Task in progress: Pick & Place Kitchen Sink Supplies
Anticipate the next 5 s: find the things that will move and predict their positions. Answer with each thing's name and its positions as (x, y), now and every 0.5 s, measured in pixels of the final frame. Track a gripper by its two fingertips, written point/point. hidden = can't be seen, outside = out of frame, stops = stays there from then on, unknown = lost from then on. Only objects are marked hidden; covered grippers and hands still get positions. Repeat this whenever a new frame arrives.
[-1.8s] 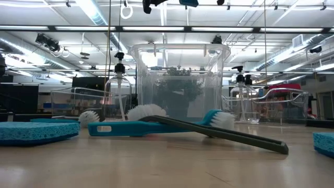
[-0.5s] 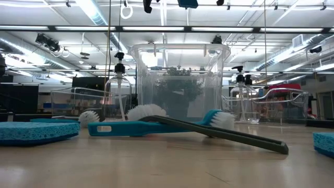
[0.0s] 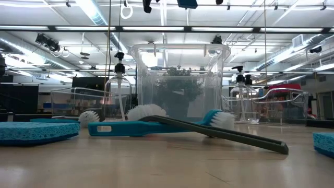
blue sponge: (187, 2) (183, 1) (164, 1) (144, 7) (126, 25) (111, 41) (104, 53) (101, 66) (98, 75) (97, 76) (96, 109)
robot's left gripper: outside outside outside outside (123, 21)/(123, 21) (110, 35)/(110, 35) (104, 47)/(105, 47) (101, 62)/(101, 62) (100, 68)/(101, 69) (98, 69)/(99, 69) (96, 69)/(100, 70)

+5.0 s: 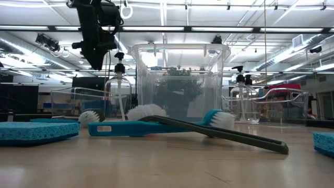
robot's left gripper: (96, 69)/(100, 70) (96, 69)/(101, 70) (103, 58)/(108, 55) (115, 43)/(117, 40) (124, 34)/(123, 31) (129, 30)/(126, 29) (129, 31)/(126, 29) (125, 28)/(117, 23) (108, 22)/(92, 14) (79, 17)/(51, 4) (57, 47)/(23, 37)

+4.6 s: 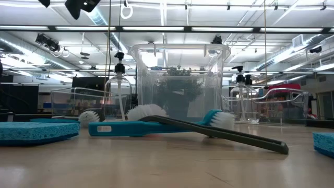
blue sponge: (55, 123) (55, 123) (55, 123) (55, 123) (55, 123) (55, 123) (55, 123) (55, 124) (56, 124) (58, 116) (65, 93)
robot's left gripper: (76, 19)/(48, 6) (53, 54)/(19, 45) (61, 83)/(31, 81) (59, 92)/(26, 94) (54, 107)/(21, 111) (54, 116)/(22, 122) (53, 119)/(24, 125) (44, 122)/(28, 125) (35, 127)/(34, 127) (41, 114)/(40, 114) (44, 91)/(44, 91)

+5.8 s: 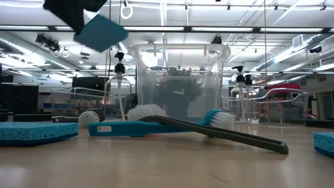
blue sponge: (101, 33) (122, 26) (131, 20) (125, 25) (109, 40) (103, 58) (96, 75) (93, 83) (92, 86) (88, 97) (84, 108)
robot's left gripper: (83, 35)/(83, 35) (106, 27)/(106, 27) (121, 18)/(121, 18) (115, 26)/(115, 26) (102, 37)/(102, 37) (97, 45)/(97, 45) (89, 68)/(89, 68) (86, 80)/(87, 80) (87, 80)/(88, 80) (86, 80)/(91, 79) (96, 57)/(101, 55)

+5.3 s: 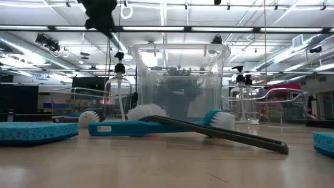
robot's left gripper: (112, 37)/(115, 32) (120, 15)/(120, 6) outside outside (105, 6)/outside (112, 14)/(105, 7) (119, 26)/(110, 20) (124, 48)/(113, 45) (120, 52)/(110, 48) (102, 51)/(95, 43) (98, 38)/(92, 28)

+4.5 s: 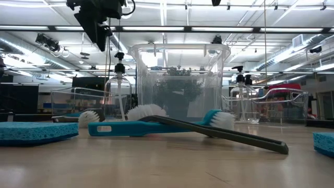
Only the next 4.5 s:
robot's left gripper: (102, 51)/(95, 43) (98, 38)/(92, 28) (94, 49)/(89, 40) (107, 62)/(108, 55) (114, 66)/(117, 63) (118, 68)/(122, 64) (118, 67)/(122, 64) (120, 72)/(124, 69) stops

